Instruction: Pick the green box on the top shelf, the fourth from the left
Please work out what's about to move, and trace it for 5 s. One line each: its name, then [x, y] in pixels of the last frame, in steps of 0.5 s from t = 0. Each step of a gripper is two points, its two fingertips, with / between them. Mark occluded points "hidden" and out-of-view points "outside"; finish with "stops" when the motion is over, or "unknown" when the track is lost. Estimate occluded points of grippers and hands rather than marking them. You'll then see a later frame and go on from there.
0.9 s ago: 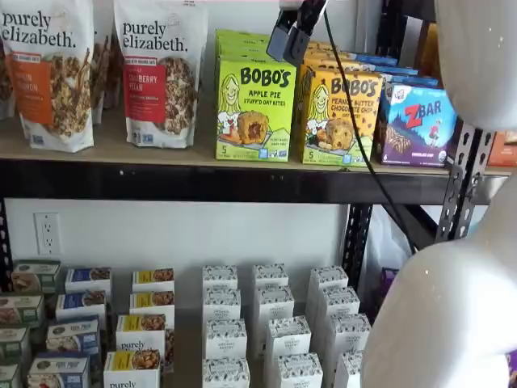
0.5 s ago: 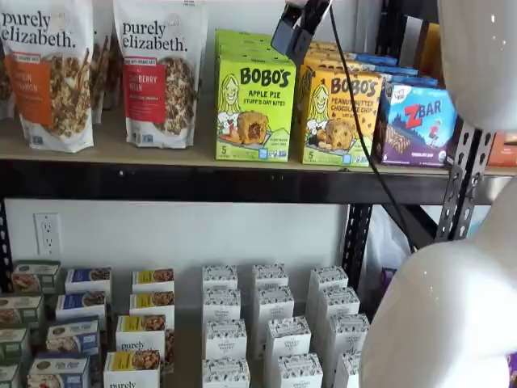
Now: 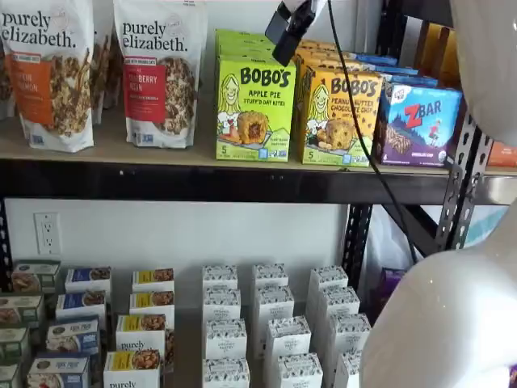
robot gripper: [279, 61]/[271, 39] [269, 63]/[263, 39] [266, 72]/[260, 48] [271, 85]/[264, 60] [277, 96]/[269, 70] [277, 101]/[269, 74] [275, 103]/[268, 78] [273, 102]/[268, 81] [272, 101]/[268, 84] stops

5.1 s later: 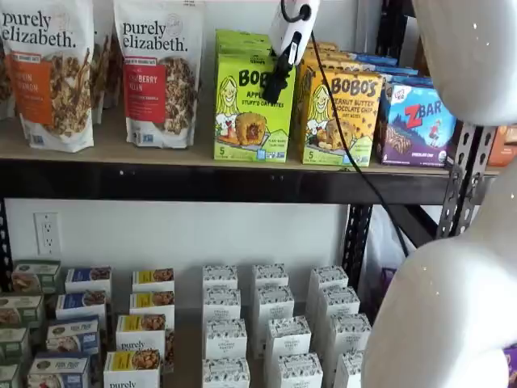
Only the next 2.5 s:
green Bobo's apple pie box: [252, 108] [255, 105] [259, 102] [271, 95] [291, 92] [305, 106]
robot gripper: [270, 100]/[267, 87] [273, 95]/[269, 83] [276, 91]/[272, 78] [289, 81]/[284, 69] [310, 79]/[304, 66] [324, 92]/[318, 79]

